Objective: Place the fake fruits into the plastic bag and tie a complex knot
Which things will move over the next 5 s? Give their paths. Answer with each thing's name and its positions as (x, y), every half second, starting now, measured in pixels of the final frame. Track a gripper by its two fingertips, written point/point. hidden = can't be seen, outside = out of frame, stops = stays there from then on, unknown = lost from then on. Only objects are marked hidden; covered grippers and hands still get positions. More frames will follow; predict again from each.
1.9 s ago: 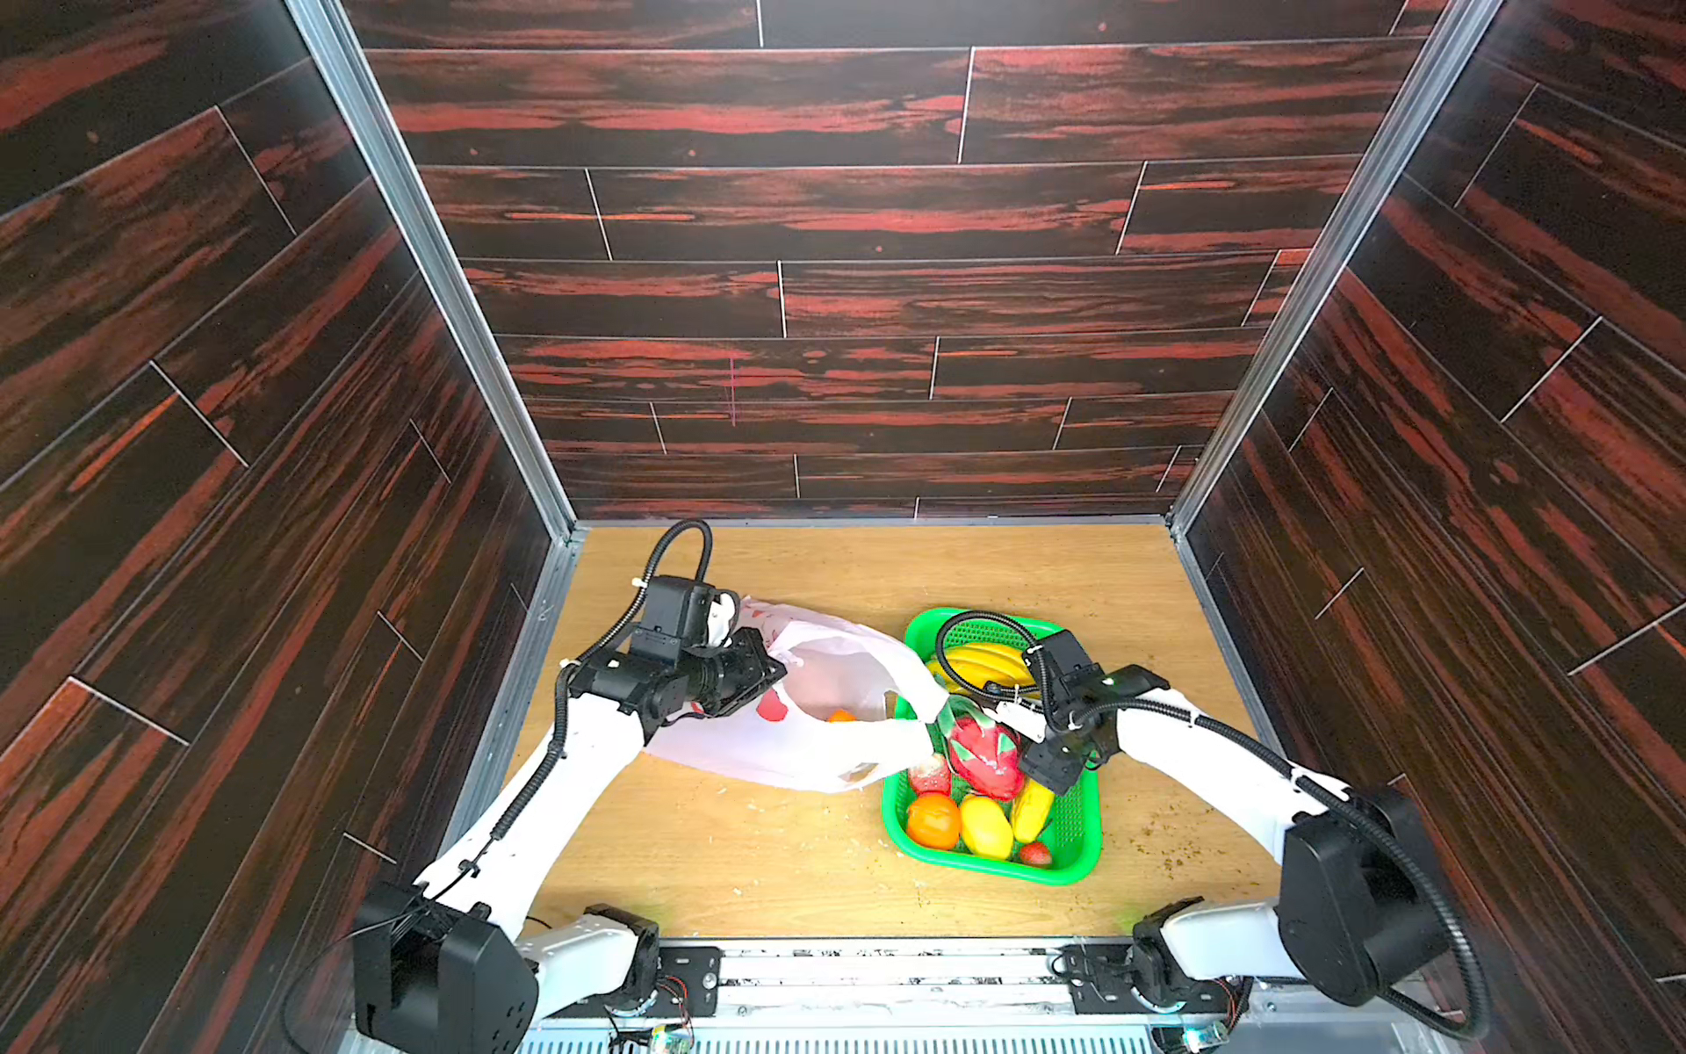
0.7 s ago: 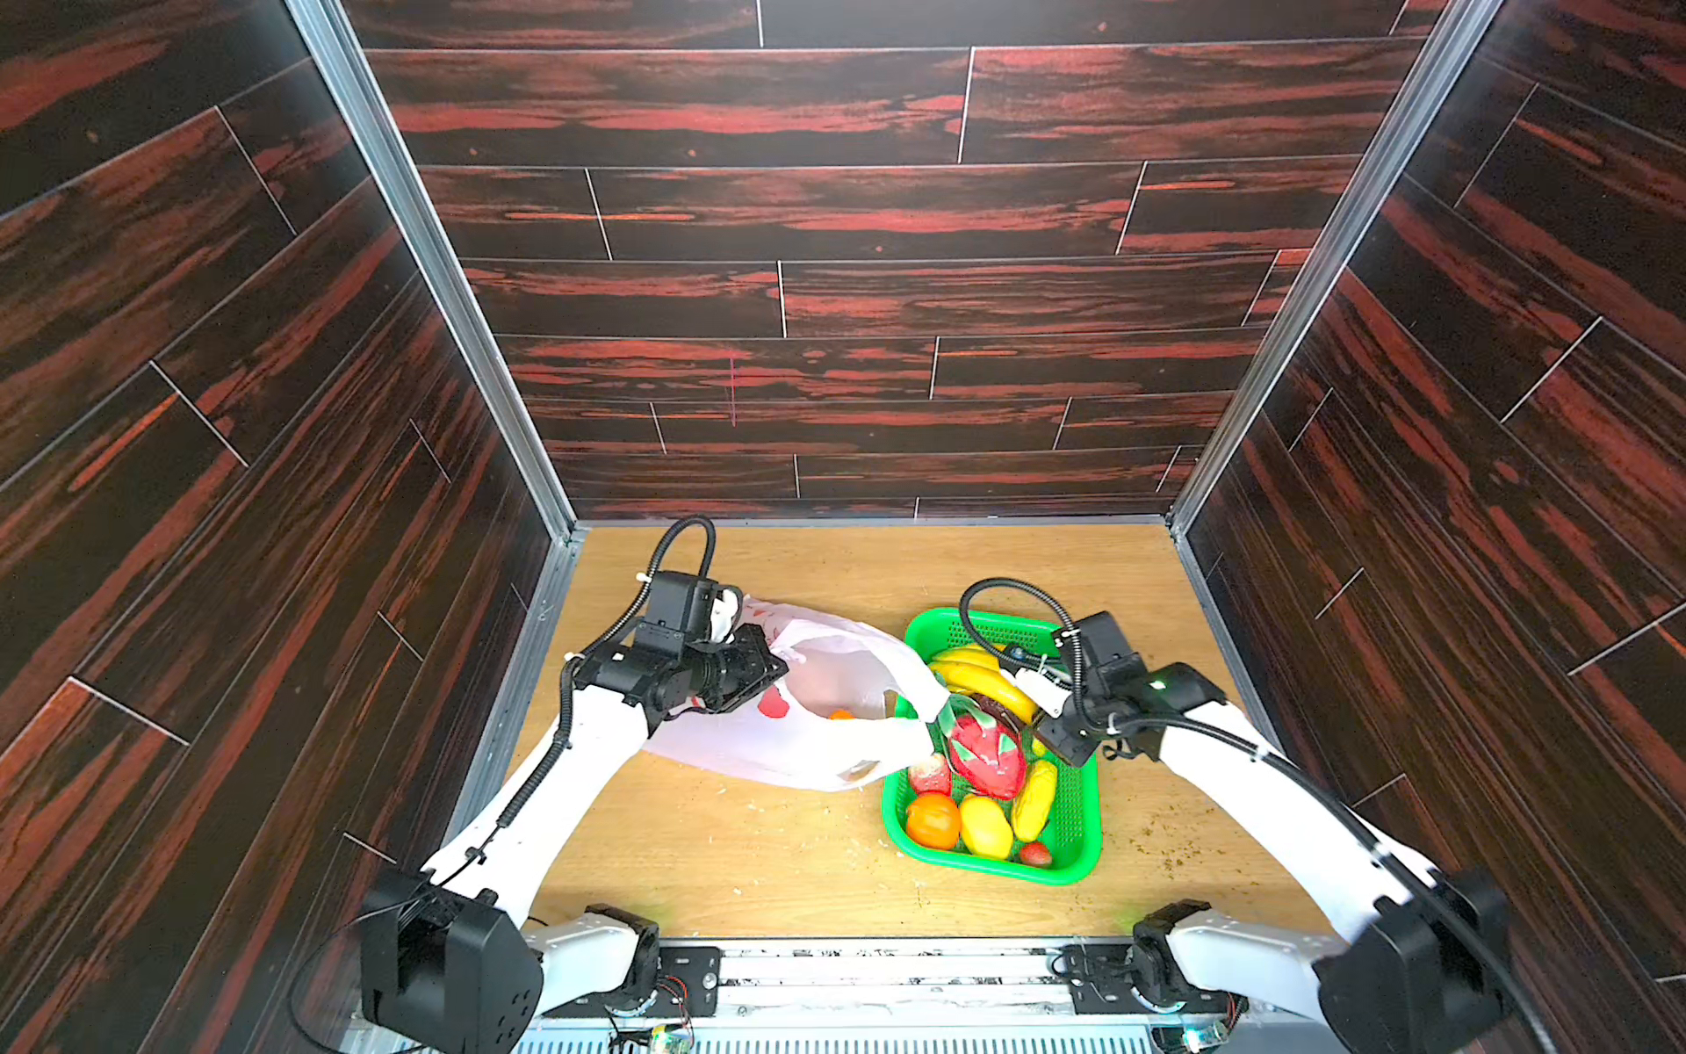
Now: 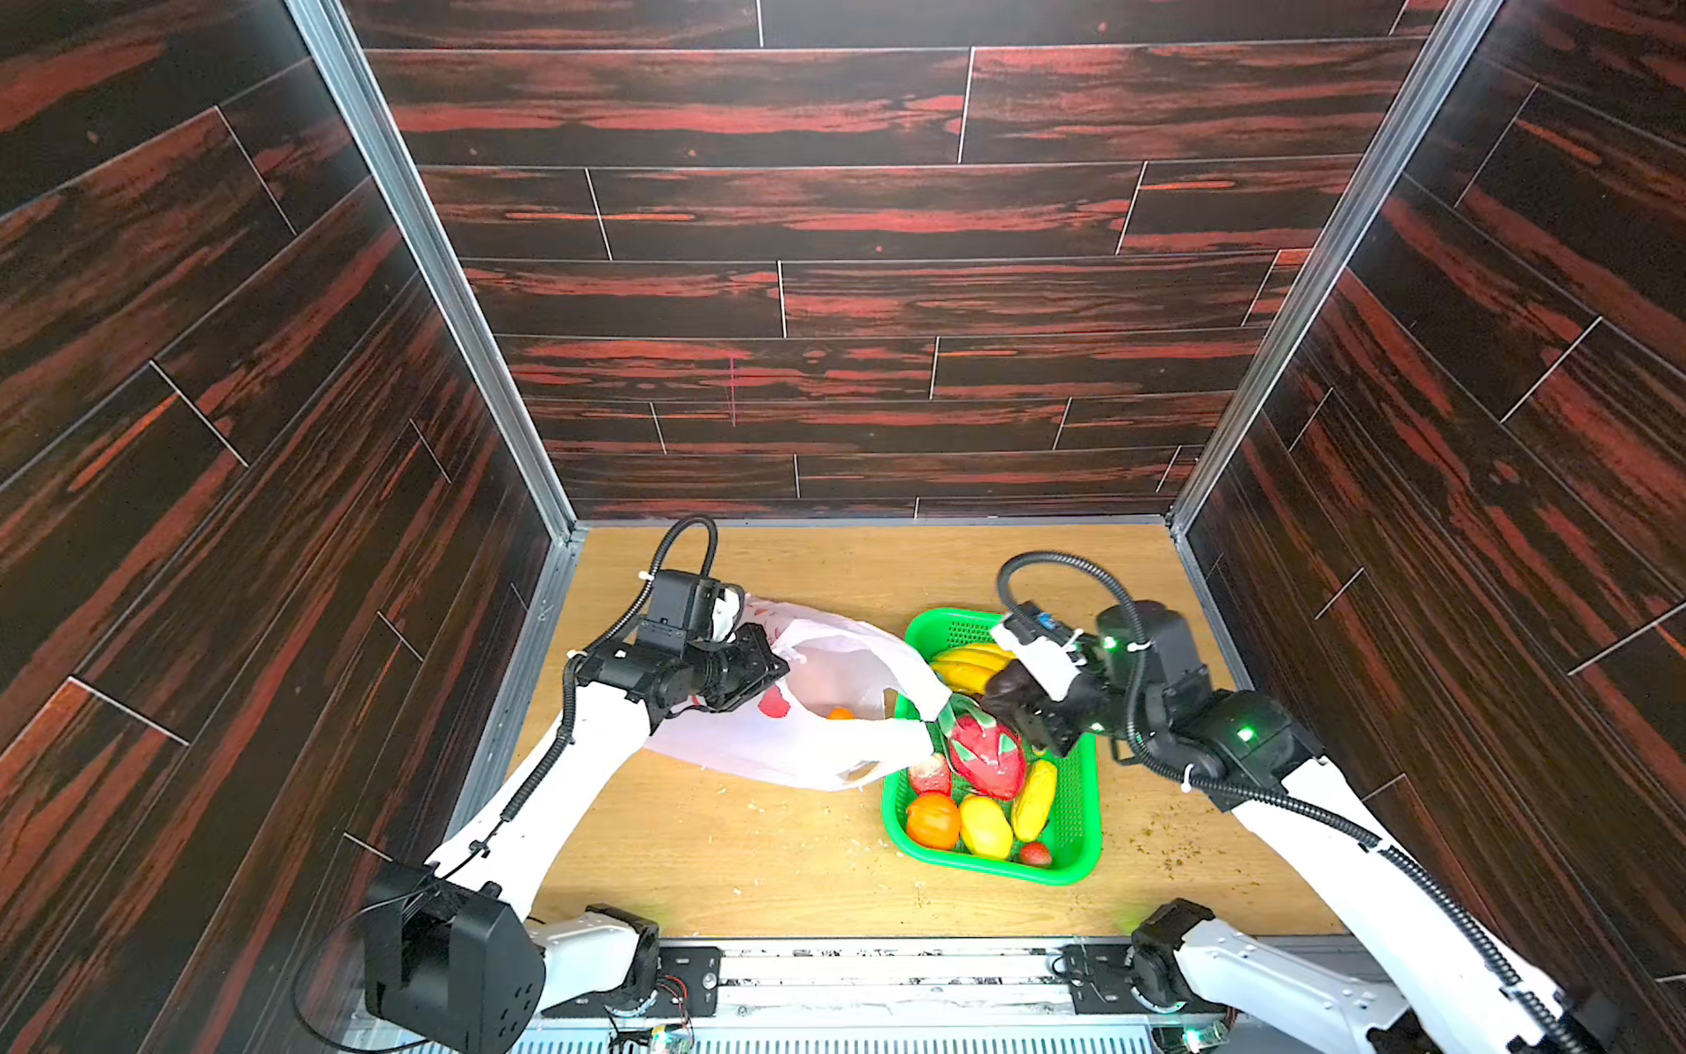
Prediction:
dark purple round fruit: (1009, 696) (877, 701) (840, 698) (826, 684) (811, 669) (809, 677) (809, 680) (809, 685) (809, 688) (825, 693) (826, 694)
robot's right gripper: (986, 703)/(1013, 671) (858, 716)/(880, 682) (823, 710)/(848, 682) (801, 687)/(828, 663) (792, 672)/(820, 650) (789, 668)/(817, 647) (786, 671)/(813, 652) (781, 673)/(823, 645) (782, 675)/(824, 648) stops

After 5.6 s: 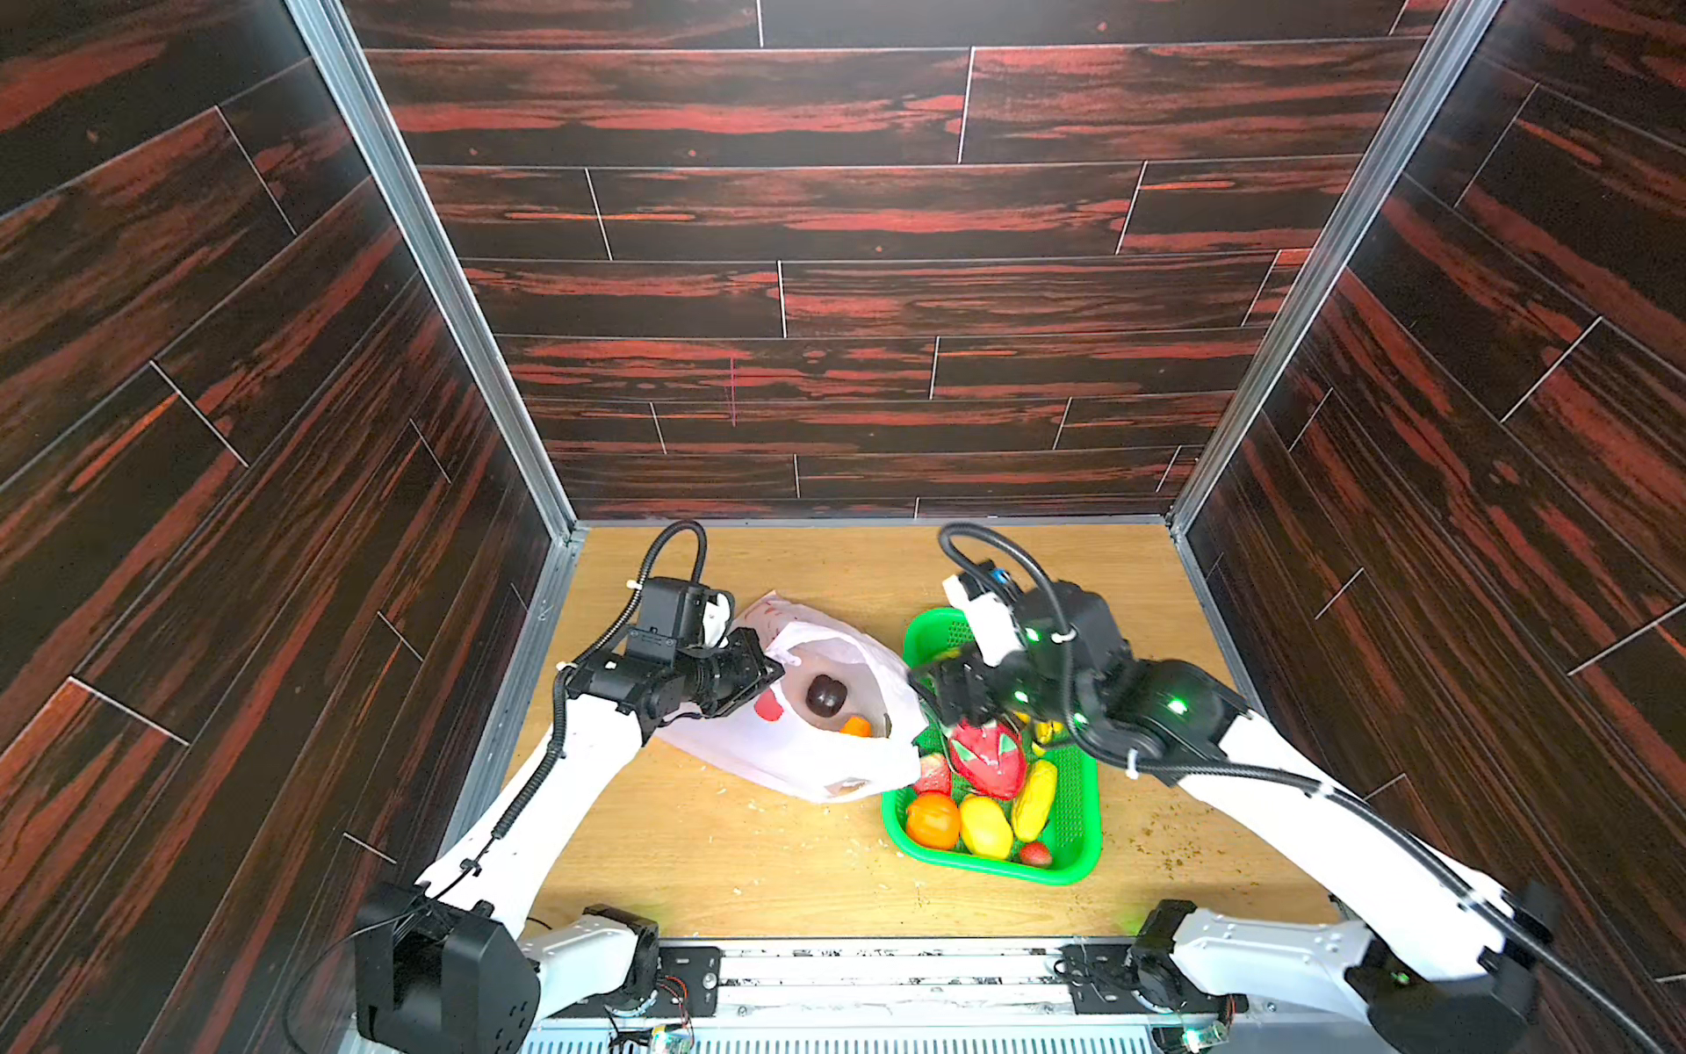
pink dragon fruit: (985, 754) (985, 754) (985, 754) (985, 754) (979, 745) (971, 733) (971, 726) (979, 700) (936, 694) (868, 729) (851, 755)
robot's right gripper: (910, 676)/(959, 653) (966, 763)/(1021, 748) (980, 787)/(1045, 776) (963, 763)/(1025, 749) (956, 758)/(1016, 744) (948, 754)/(1005, 740) (948, 743)/(1005, 730) (964, 732)/(1023, 718) (922, 730)/(977, 697) (860, 769)/(910, 732) (856, 805)/(907, 776)

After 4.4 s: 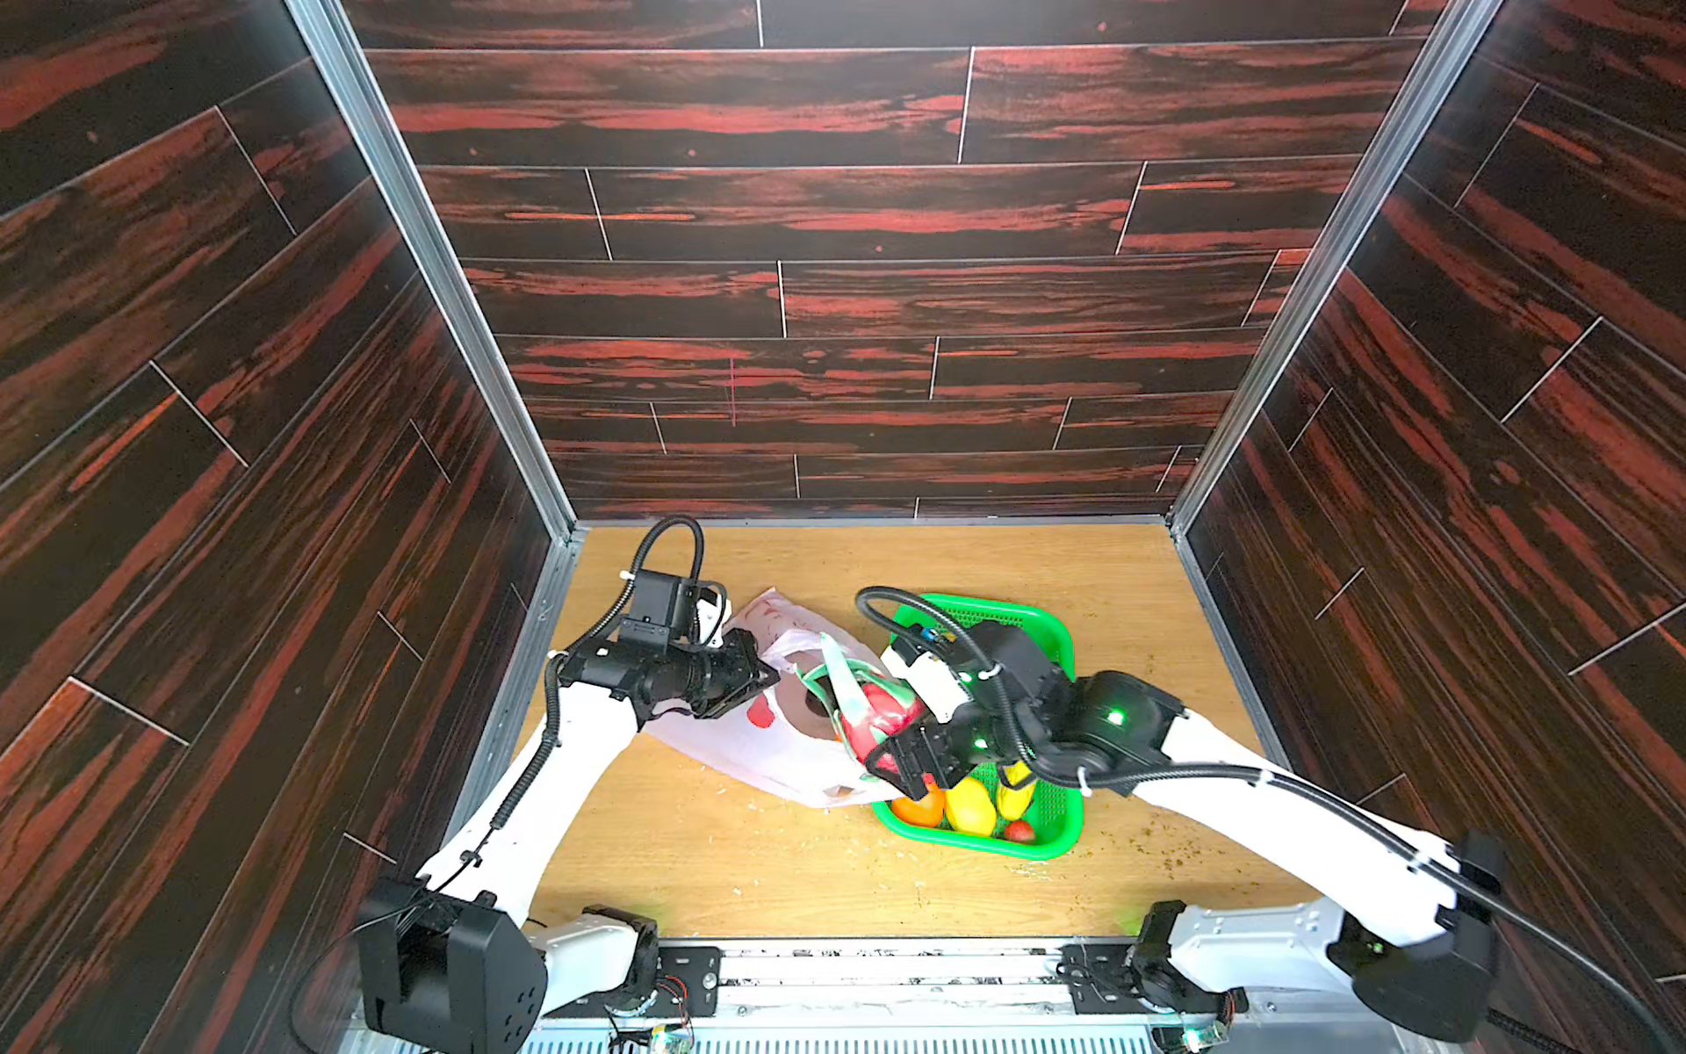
translucent pink plastic bag: (782, 701) (777, 709) (778, 715) (779, 721) (777, 723) (772, 720) (767, 717) (766, 717) (755, 714) (743, 716) (731, 719)
pink dragon fruit: (875, 719) (851, 754) (852, 760) (853, 766) (848, 758) (837, 734) (827, 711) (823, 708) (806, 699) (791, 701) (777, 705)
large orange: (919, 801) (919, 801) (919, 801) (919, 801) (914, 798) (902, 793) (890, 788) stops
yellow lemon: (969, 806) (969, 806) (969, 806) (969, 806) (963, 805) (949, 803) stops
small red fruit: (1020, 833) (1020, 833) (1020, 833) (1020, 833) (1012, 833) (995, 834) (980, 835) stops
robot's right gripper: (869, 763)/(919, 725) (852, 799)/(902, 769) (871, 794)/(926, 766) (862, 789)/(919, 760) (836, 809)/(895, 785) (812, 772)/(871, 762) (802, 738)/(861, 728) (798, 736)/(856, 725) (782, 728)/(839, 717) (753, 721)/(805, 711) (739, 732)/(784, 720)

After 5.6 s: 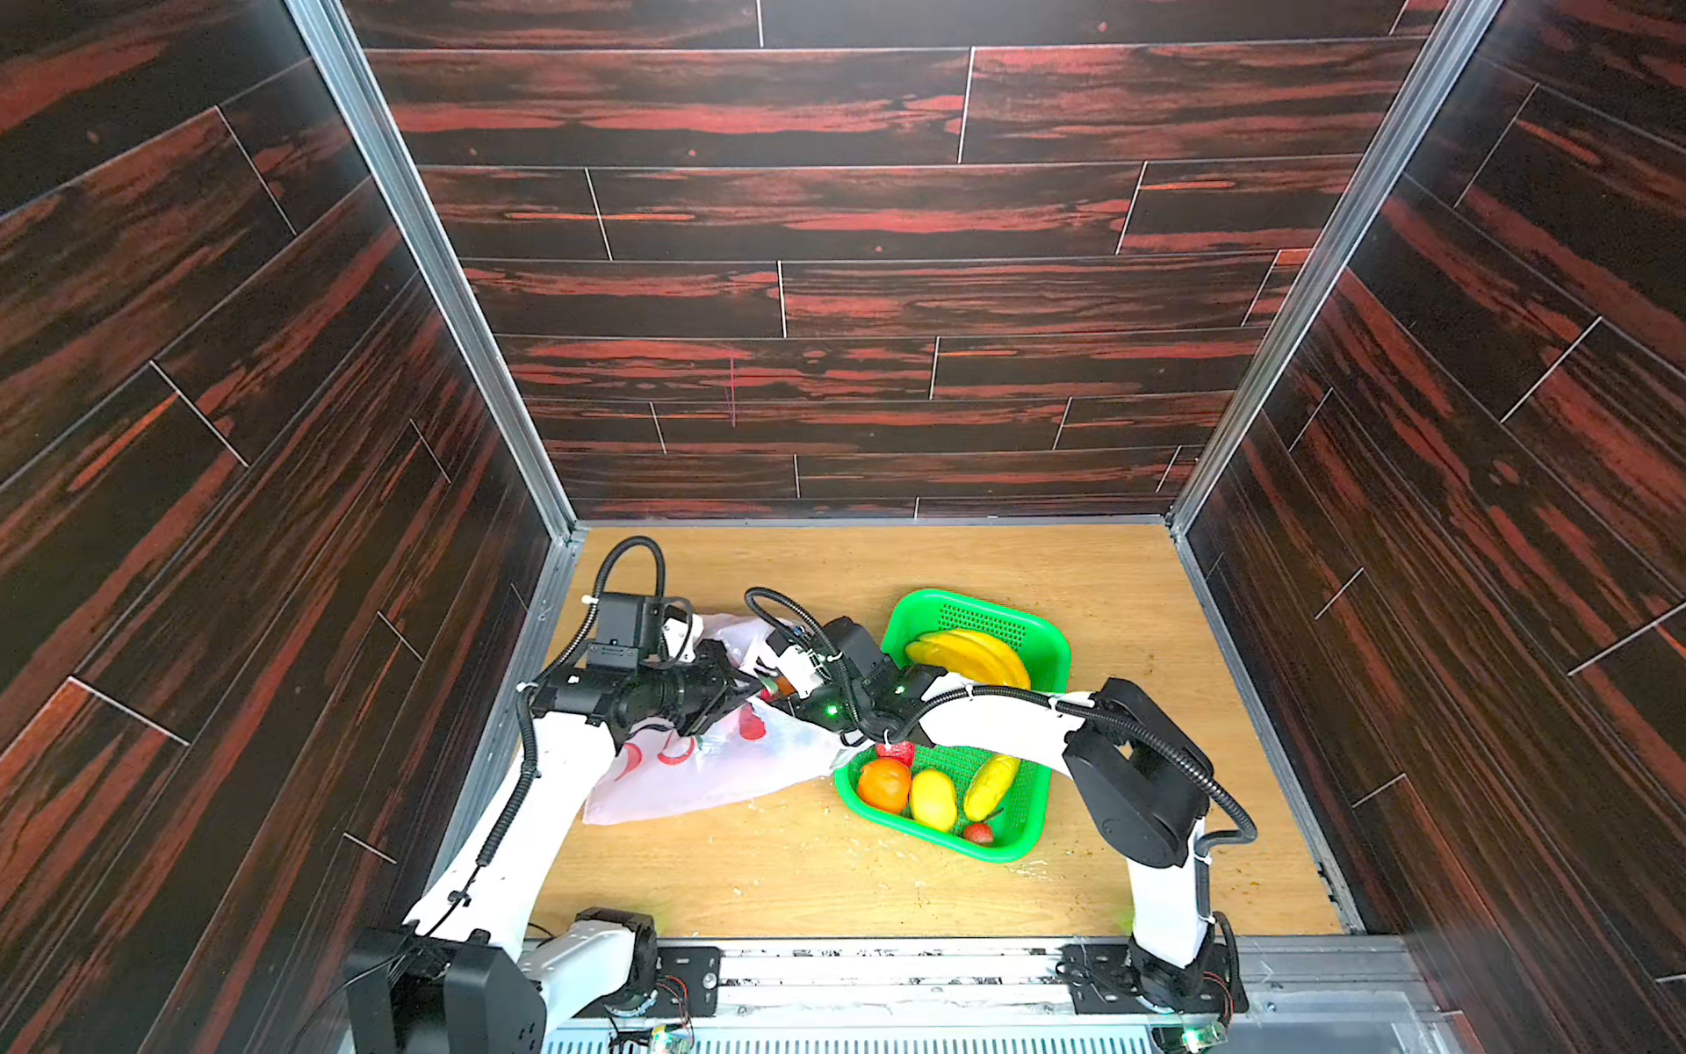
pink dragon fruit: (761, 709) (756, 710) (753, 714) (753, 717) (754, 720) (756, 722) (755, 721) (750, 717) (762, 741) (761, 748) hidden
robot's left gripper: (758, 686)/(760, 685) (751, 689)/(752, 688) (745, 693)/(746, 692) (739, 696)/(740, 695) (737, 700)/(738, 698) (733, 702)/(734, 701) (732, 697)/(733, 696) (732, 690)/(733, 689) (732, 711)/(733, 710) stops
robot's right gripper: (736, 739)/(774, 721) (732, 745)/(769, 723) (730, 750)/(767, 723) (733, 752)/(771, 723) (740, 754)/(778, 724) (746, 754)/(784, 723) (740, 749)/(777, 718) (715, 736)/(752, 705) (720, 750)/(759, 712) (718, 720)/(758, 677) (769, 728)/(803, 697)

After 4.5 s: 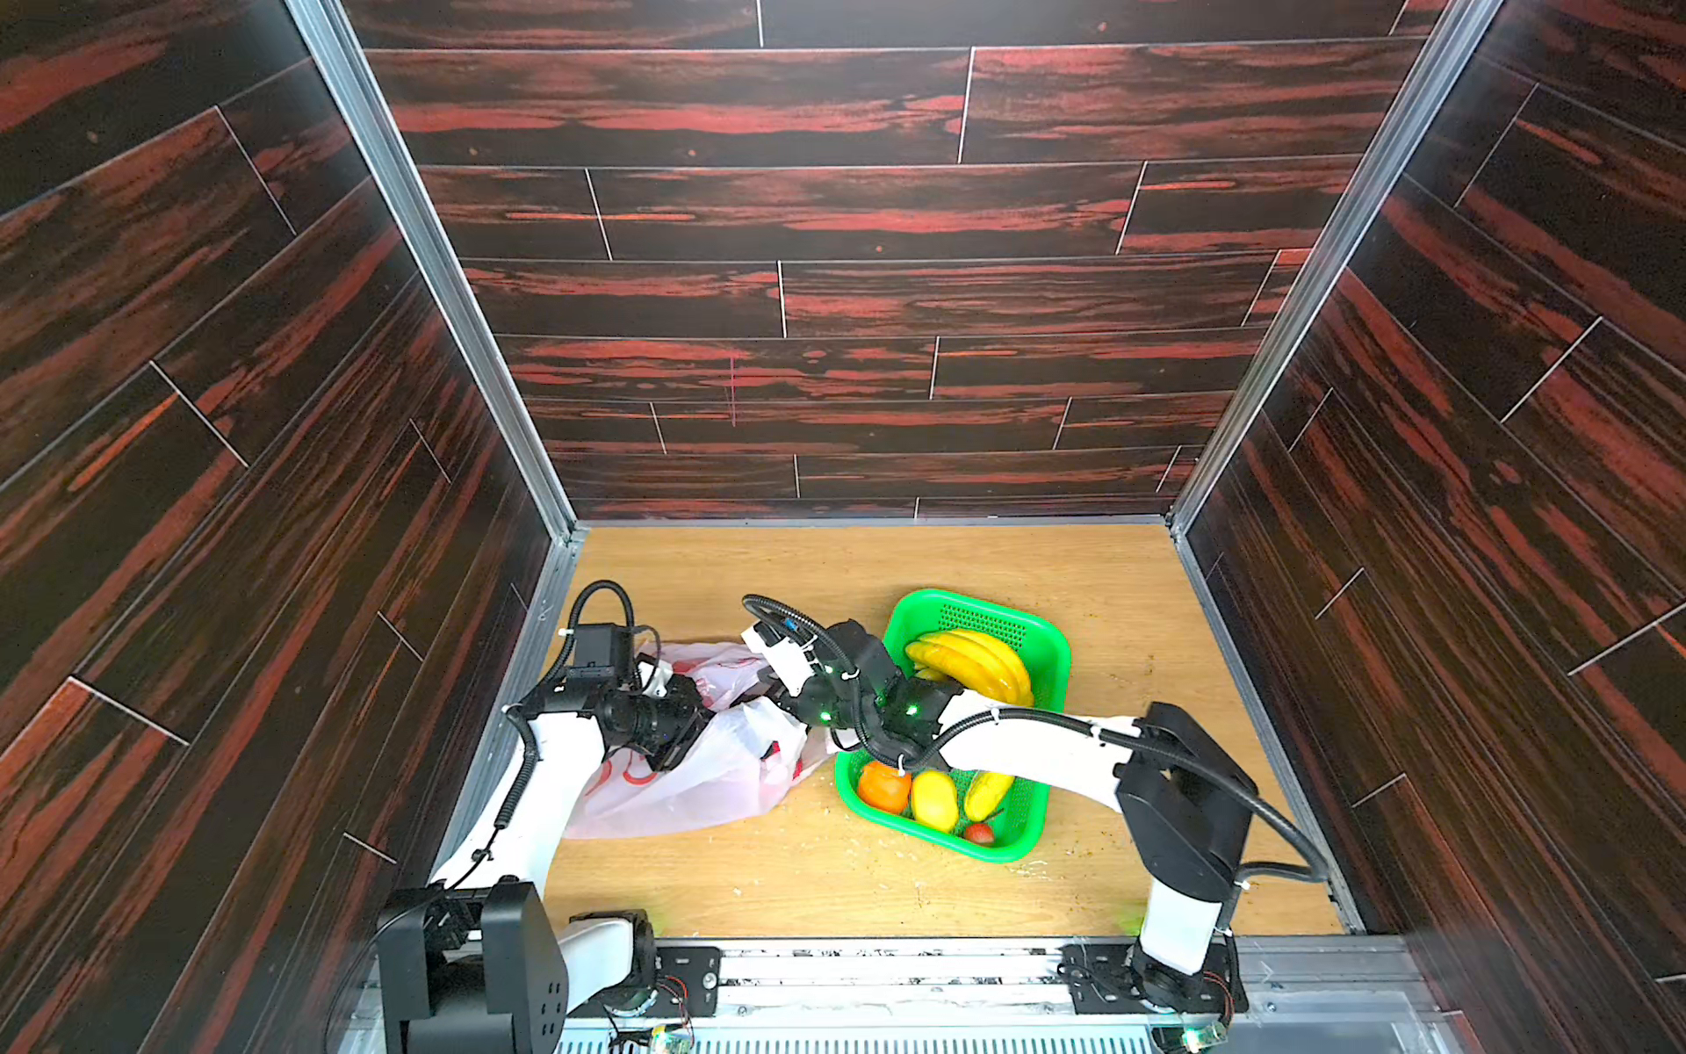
robot's left gripper: (728, 726)/(728, 725) (728, 720)/(729, 719) (727, 718)/(728, 716) (727, 719)/(728, 717) (727, 719)/(728, 717) (727, 718)/(728, 717) (718, 700)/(729, 686) (708, 659)/(724, 648) (811, 715)/(838, 730) (895, 778)/(922, 817) (897, 783)/(924, 832)
robot's right gripper: (718, 720)/(758, 677) (769, 728)/(803, 697) (776, 706)/(814, 679) (874, 682)/(906, 649) (847, 732)/(870, 707) (835, 720)/(842, 713) (839, 699)/(839, 698) (849, 683)/(850, 683) stops

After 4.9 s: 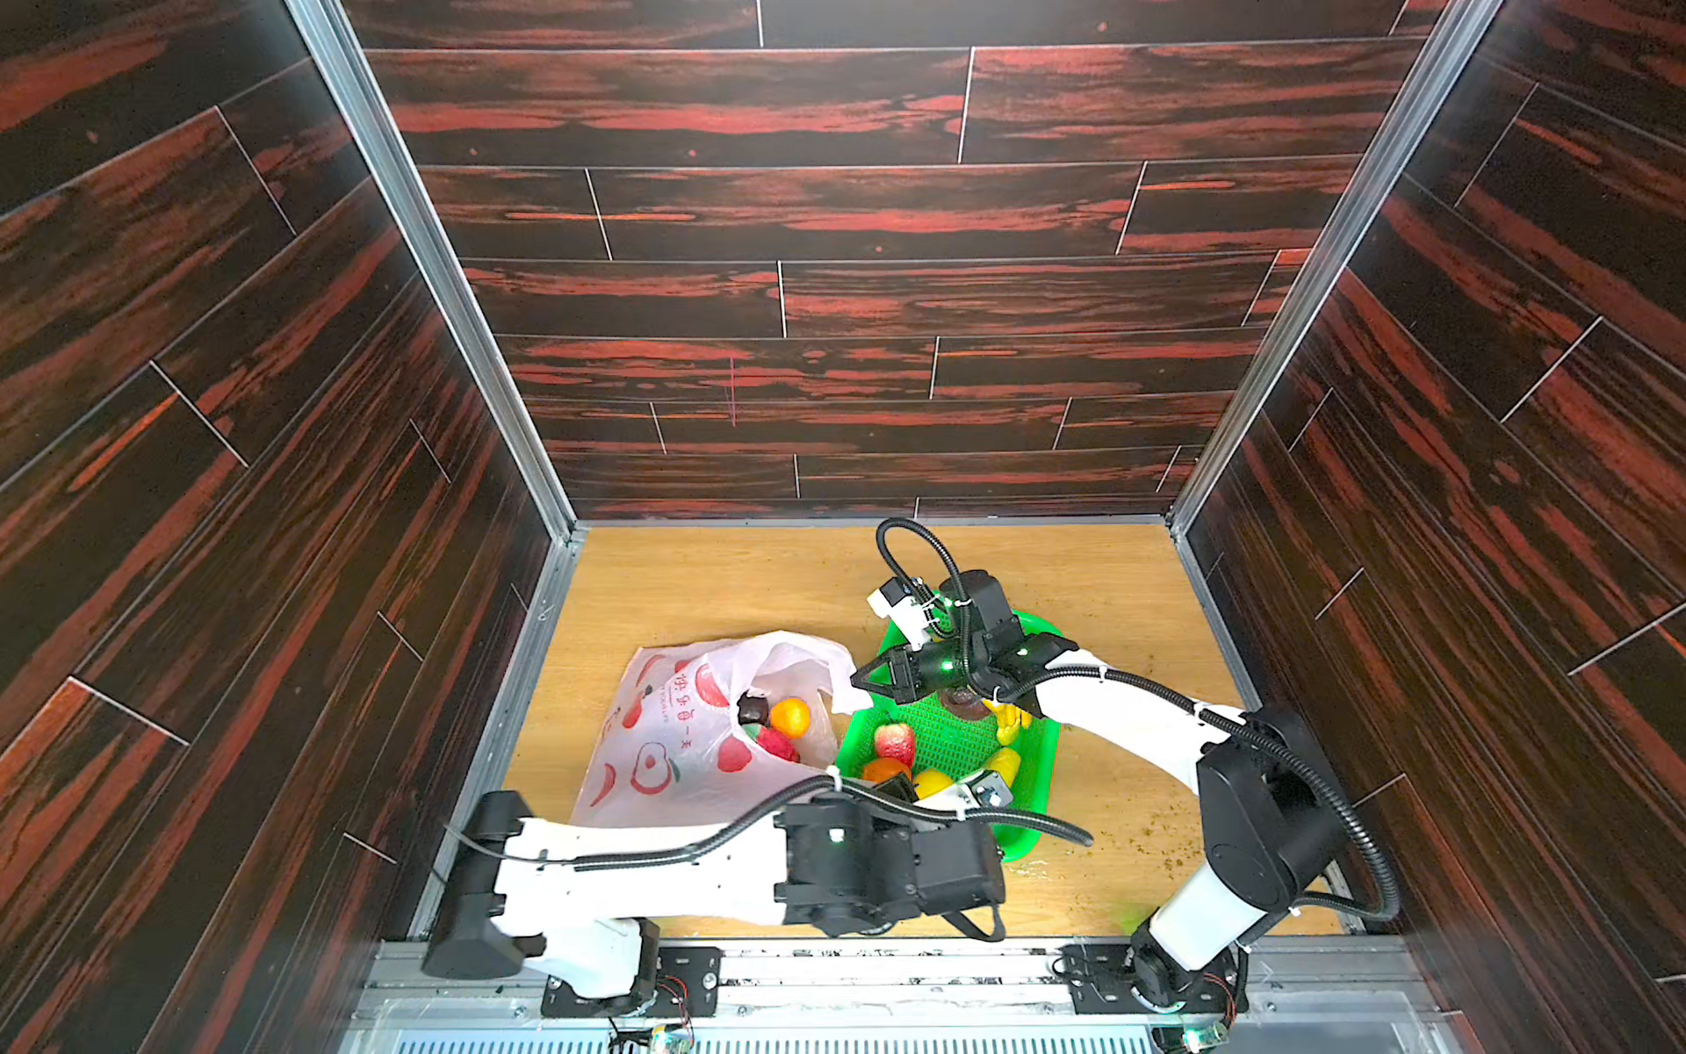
translucent pink plastic bag: (719, 748) (719, 748) (722, 745) (744, 716) (762, 672) (806, 669) (897, 657) (894, 673) (890, 678) stops
green plastic basket: (954, 725) (954, 725) (954, 725) (954, 725) (954, 725) (959, 725) (1006, 732) (1043, 745) stops
dark purple round fruit: (753, 711) (753, 711) (753, 711) hidden hidden hidden (846, 659) hidden hidden hidden hidden
pink dragon fruit: (767, 751) (767, 751) (767, 748) (769, 729) (780, 709) hidden (882, 690) hidden (904, 722) hidden hidden
small orange fruit: (790, 717) (790, 717) (792, 717) (800, 722) (797, 716) (830, 709) (891, 665) (908, 681) (900, 697) stops
bunch of yellow bananas: (975, 675) (975, 675) (975, 675) (975, 675) (975, 675) (980, 677) (1027, 685) (1064, 692) stops
large orange: (885, 785) (885, 785) (885, 785) (885, 785) (886, 785) (890, 785) (935, 788) (972, 800) stops
yellow lemon: (935, 801) (935, 801) (935, 801) (935, 801) (936, 801) (938, 801) (980, 803) (1019, 816) stops
oblong yellow mango: (991, 783) (991, 783) (991, 783) (991, 783) (991, 783) (995, 783) (1040, 790) (1078, 803) stops
small red fruit: hidden hidden hidden (980, 835) (981, 835) (985, 835) (1027, 840) (1064, 855) stops
red-pink apple: (893, 743) (893, 743) (893, 743) (893, 743) (894, 743) (898, 743) (940, 746) (978, 753) stops
dark brown oval fruit: (964, 698) (964, 698) (964, 698) (964, 698) (965, 698) (967, 698) (1011, 703) (1046, 713) stops
robot's left gripper: (901, 787)/(928, 833) (879, 780)/(907, 833) (873, 792)/(873, 793) (754, 675)/(757, 676) (635, 615)/(637, 616) (740, 600)/(742, 601) (816, 620)/(818, 622) (808, 611)/(810, 612) (809, 594)/(811, 595) (823, 595)/(825, 596) (840, 598)/(841, 599)
robot's right gripper: (853, 680)/(854, 680) (853, 680)/(854, 680) (853, 681)/(854, 681) (837, 621)/(837, 621) (874, 524)/(874, 524) (954, 545)/(954, 545) (1065, 550)/(1065, 550) (1040, 542)/(1040, 543) (1067, 506)/(1087, 511) (920, 607)/(932, 565) (830, 643)/(831, 600)

